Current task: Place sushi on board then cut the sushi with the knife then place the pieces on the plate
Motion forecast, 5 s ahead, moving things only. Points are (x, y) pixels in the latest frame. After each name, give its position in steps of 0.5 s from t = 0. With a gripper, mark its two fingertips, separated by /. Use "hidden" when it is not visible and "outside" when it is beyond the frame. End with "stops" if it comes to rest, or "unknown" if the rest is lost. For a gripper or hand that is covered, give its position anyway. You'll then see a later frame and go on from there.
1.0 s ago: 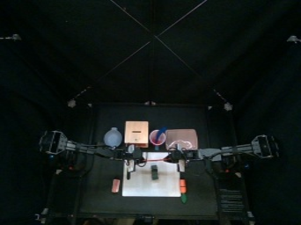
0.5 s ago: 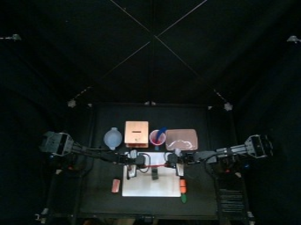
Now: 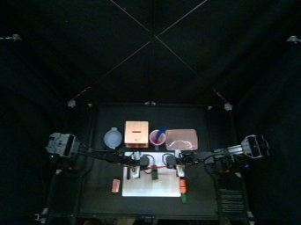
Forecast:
red plastic knife: (160, 167) (159, 167) (159, 167) (158, 166) (157, 165) (157, 162) (159, 170) (159, 170) (158, 171) (158, 172) (160, 173)
dark green sushi piece: (154, 167) (154, 167) (154, 167) (154, 166) (153, 165) (153, 161) stops
left gripper: (150, 167)/(150, 169) (151, 167)/(151, 169) (151, 167)/(151, 169) (151, 166)/(151, 168) (150, 165)/(150, 167) (150, 161)/(150, 163) (150, 170)/(150, 172) (150, 170)/(150, 172) (151, 171)/(151, 173) (151, 171)/(151, 173) (150, 173)/(150, 175)
right gripper: (166, 166)/(166, 168) (166, 166)/(166, 167) (165, 165)/(165, 167) (164, 165)/(164, 167) (163, 164)/(163, 166) (163, 161)/(163, 163) (166, 168)/(166, 170) (166, 169)/(166, 170) (165, 170)/(165, 171) (165, 171)/(165, 173) (166, 172)/(166, 174)

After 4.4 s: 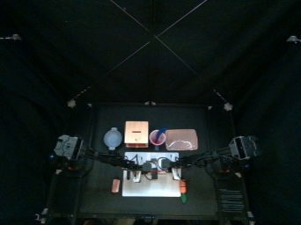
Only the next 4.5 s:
red plastic knife: (158, 171) (159, 173) (161, 175) (162, 175) (161, 176) (160, 176) (159, 179) (159, 181) (162, 181) (166, 181)
dark green sushi piece: (154, 177) (154, 178) (154, 179) (154, 179) (154, 179) (154, 179) (154, 181) (154, 184) stops
left gripper: (151, 171)/(151, 173) (150, 173)/(150, 175) (149, 174)/(149, 176) (149, 175)/(149, 177) (149, 176)/(149, 177) (149, 176)/(149, 178) (149, 177)/(149, 179) (148, 180)/(148, 182) (146, 179)/(146, 182) (143, 175)/(141, 183)
right gripper: (165, 171)/(165, 172) (166, 172)/(166, 174) (167, 173)/(167, 175) (167, 174)/(167, 176) (167, 175)/(167, 176) (166, 175)/(166, 177) (165, 178)/(165, 179) (166, 180)/(166, 182) (169, 179)/(169, 181) (174, 179)/(174, 181)

